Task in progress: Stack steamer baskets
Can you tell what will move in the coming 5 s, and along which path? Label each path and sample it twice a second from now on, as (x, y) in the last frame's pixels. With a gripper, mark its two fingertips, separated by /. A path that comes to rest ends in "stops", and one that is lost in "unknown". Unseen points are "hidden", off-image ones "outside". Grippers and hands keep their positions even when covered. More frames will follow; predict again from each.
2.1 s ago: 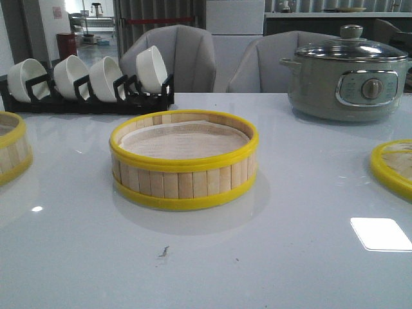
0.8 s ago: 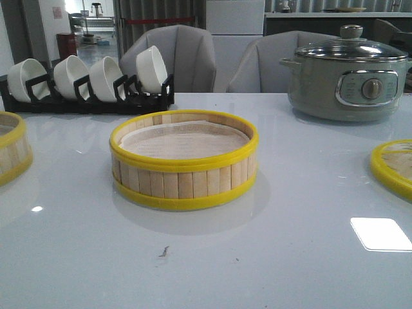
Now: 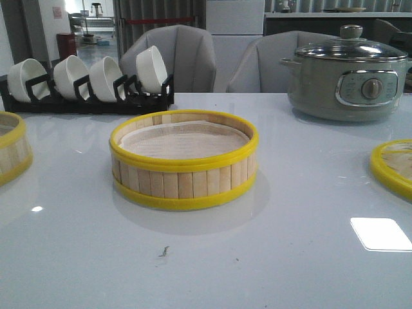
robot's left gripper: outside outside outside outside outside outside outside outside outside outside/(20, 130) (8, 149)/(38, 152)

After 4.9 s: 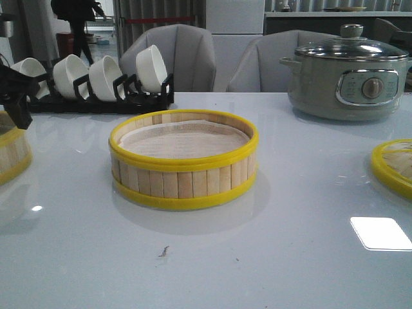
bamboo steamer basket with yellow rims: (12, 148) (13, 147) (15, 146) (71, 86) (156, 100) (184, 117) (183, 119) stops
robot's left gripper: (6, 143)/(37, 146) (14, 171)/(45, 172) (39, 161)/(48, 161) (139, 93)/(147, 94) (233, 108)/(242, 111) (257, 140)/(267, 143) (253, 141)/(261, 144) (251, 140)/(260, 144) (243, 133)/(269, 144) (243, 47)/(257, 50) outside

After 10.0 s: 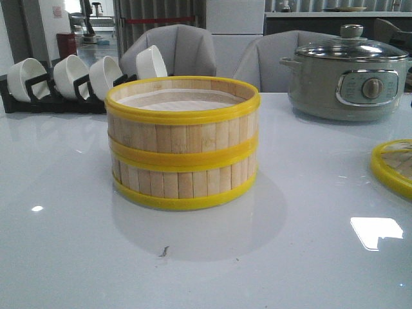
woven steamer lid with yellow rim: (395, 168) (393, 168) (319, 140) (243, 112) (183, 90) stops
robot's right gripper: outside outside (382, 32)/(400, 33) (223, 9)/(239, 10) (189, 49)/(204, 48) (188, 51)/(203, 50) (184, 49)/(206, 48) outside outside outside outside

